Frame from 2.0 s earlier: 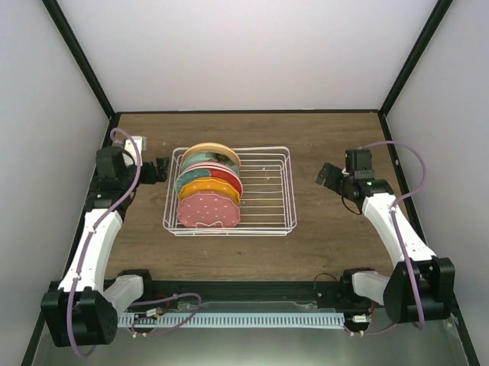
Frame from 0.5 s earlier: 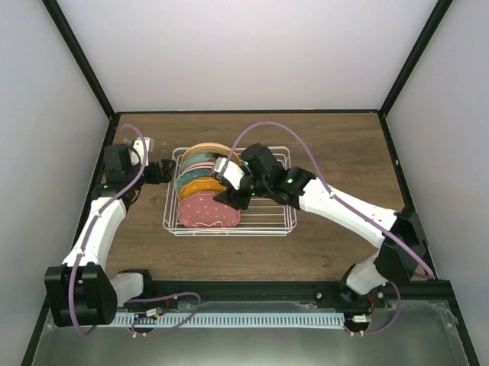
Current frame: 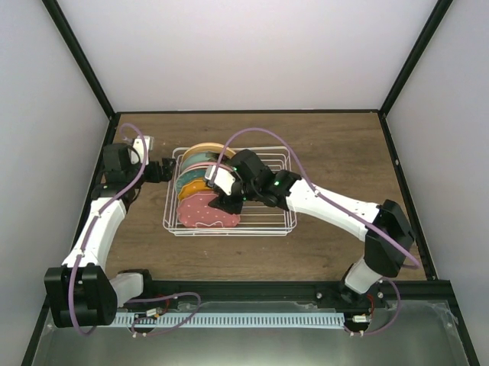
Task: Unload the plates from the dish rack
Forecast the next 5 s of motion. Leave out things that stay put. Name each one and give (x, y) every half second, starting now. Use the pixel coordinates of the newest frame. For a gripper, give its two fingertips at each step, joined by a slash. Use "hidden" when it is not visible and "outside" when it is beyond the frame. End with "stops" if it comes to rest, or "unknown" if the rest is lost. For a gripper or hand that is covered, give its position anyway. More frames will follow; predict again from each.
pink polka-dot plate: (209, 210) (209, 210) (207, 212) (210, 198) (271, 113) (314, 99) (323, 121) (332, 144) (334, 156) stops
robot's left gripper: (149, 159)/(175, 161) (151, 158)/(176, 161) (151, 158)/(177, 161) (152, 158)/(177, 161) (151, 150)/(176, 152) (152, 145)/(177, 146) (152, 145)/(177, 146) (151, 147)/(176, 147) (152, 148)/(177, 148) (153, 152)/(178, 153) (155, 152)/(179, 153)
robot's right gripper: (209, 206)/(214, 192) (208, 206)/(211, 197) (209, 205)/(210, 199) (212, 192)/(214, 186) (262, 105)/(266, 102) (350, 127)/(353, 130) (345, 144)/(348, 148) (347, 145)/(351, 153) (343, 154)/(353, 169) (347, 154)/(366, 171) (227, 167)/(241, 145)

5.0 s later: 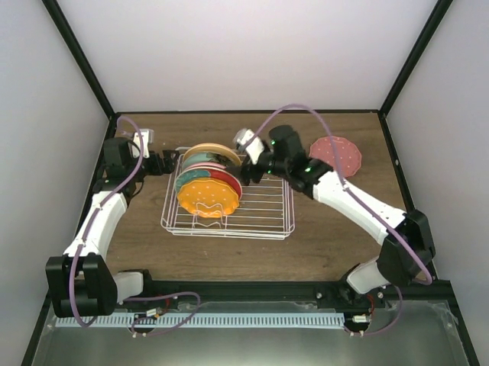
orange polka-dot plate: (208, 197) (208, 197) (208, 197) (208, 199) (207, 199) (212, 197) (217, 181) (266, 130) (324, 96) (332, 127) (336, 142)
robot's left gripper: (155, 152)/(179, 153) (155, 153)/(179, 153) (156, 152)/(180, 152) (157, 152)/(180, 152) (157, 152)/(180, 151) (157, 152)/(180, 151) (157, 152)/(180, 150) (157, 145)/(180, 144) stops
robot's right gripper: (227, 168)/(239, 146) (208, 190)/(213, 170) (206, 192)/(210, 175) (204, 191)/(208, 176) (205, 188)/(207, 181) (209, 187)/(210, 181) (214, 174)/(216, 168) (259, 102)/(264, 97) (357, 108)/(360, 111) (350, 128)/(352, 131) (354, 141)/(356, 145)

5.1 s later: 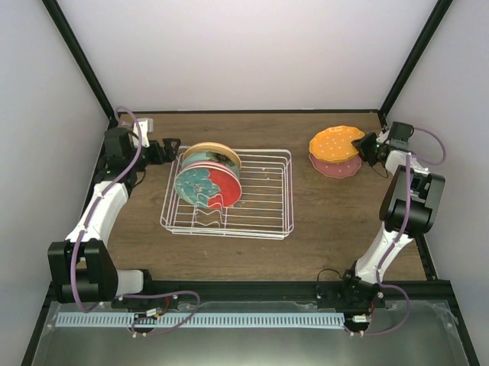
orange polka-dot plate: (337, 144) (338, 151) stops
teal and red plate: (208, 188) (208, 188) (208, 188) (208, 188) (208, 188) (208, 188) (208, 188) (208, 188) (208, 188) (222, 169) (244, 137)
robot's left gripper: (157, 142)/(180, 141) (157, 142)/(180, 141) (158, 143)/(180, 141) (159, 143)/(181, 141) (158, 142)/(181, 141) (159, 143)/(182, 142) (160, 144)/(182, 143) (161, 146)/(183, 145) (161, 147)/(183, 146) (161, 147)/(183, 145) (158, 131)/(180, 129)
robot's right gripper: (354, 142)/(356, 146) (353, 148)/(355, 152) (352, 150)/(359, 160) (356, 151)/(367, 161) (359, 109)/(372, 116) (230, 136)/(237, 124) (208, 169)/(211, 158) (206, 177)/(207, 170) (208, 173)/(208, 171) (210, 166)/(210, 164) (231, 133)/(232, 130)

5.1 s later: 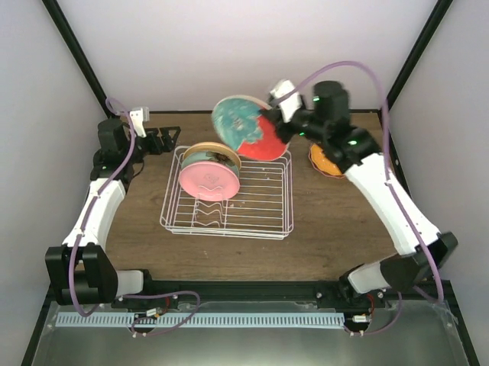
teal and red plate: (251, 128) (309, 157) (335, 191) (328, 198) (322, 206) (318, 209) stops
robot's left gripper: (158, 129)/(180, 128) (161, 131)/(182, 130) (163, 134)/(184, 132) (164, 134)/(184, 132) (164, 134)/(184, 132) (164, 134)/(184, 132) (164, 135)/(184, 133) (163, 135)/(184, 134) (174, 141)/(186, 151) (196, 166)/(200, 177) (196, 161)/(200, 173)
robot's right gripper: (260, 111)/(262, 109) (355, 125)/(358, 126) (356, 188)/(358, 190) (348, 204)/(350, 206) (341, 206)/(349, 214) (340, 208)/(348, 216) (342, 211)/(350, 219) (349, 198)/(359, 207) (337, 136)/(354, 143) (329, 147)/(345, 152) (330, 153)/(347, 158)

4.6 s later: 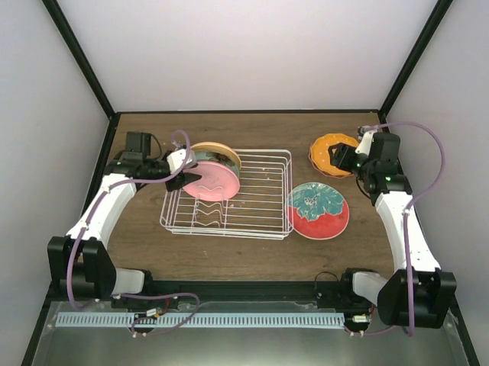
light pink round plate: (209, 181) (209, 181) (209, 181) (211, 173) (215, 148) (253, 136) (257, 136) (302, 124) (322, 163) (329, 193) (319, 203)
robot's left gripper: (197, 166)/(200, 177) (196, 162)/(200, 174) (200, 162)/(201, 169) (198, 153)/(198, 156) (195, 125)/(195, 126) (230, 114)/(230, 115) (234, 115)/(237, 118) (193, 87)/(213, 95) (153, 87)/(178, 90) (154, 92)/(178, 96) (155, 95)/(179, 99)
robot's right gripper: (329, 148)/(346, 153) (330, 153)/(347, 158) (331, 153)/(349, 159) (331, 157)/(347, 162) (321, 150)/(336, 154) (286, 133)/(298, 130) (274, 130)/(276, 129) (315, 122)/(318, 123) (347, 172)/(350, 174) (346, 196)/(349, 199) (333, 199)/(346, 210)

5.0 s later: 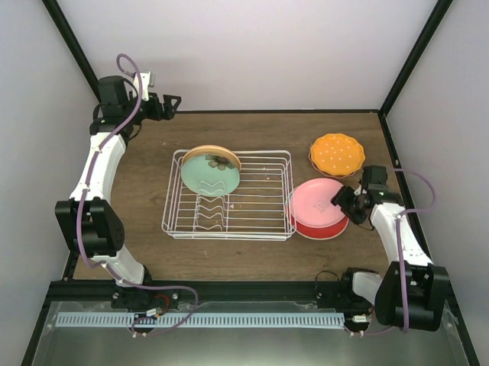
mint green flower plate: (210, 175) (210, 175) (210, 175) (210, 175) (210, 175) (210, 175) (210, 175) (209, 175) (209, 172) (226, 149) (242, 127)
robot's left gripper: (155, 95)/(179, 99) (156, 98)/(180, 101) (157, 100)/(180, 104) (157, 100)/(180, 103) (158, 106)/(181, 110) (159, 107)/(182, 111) (160, 109)/(183, 113) (161, 110)/(183, 113) (161, 110)/(183, 113) (161, 110)/(183, 113) (158, 108)/(180, 110)
robot's right gripper: (333, 199)/(346, 211) (331, 207)/(347, 220) (337, 193)/(356, 206) (254, 141)/(269, 134) (214, 164)/(224, 150) (213, 162)/(221, 148) (213, 168)/(220, 155) (216, 162)/(217, 160) (213, 162)/(214, 160) (207, 150)/(208, 148) (232, 124)/(233, 122)

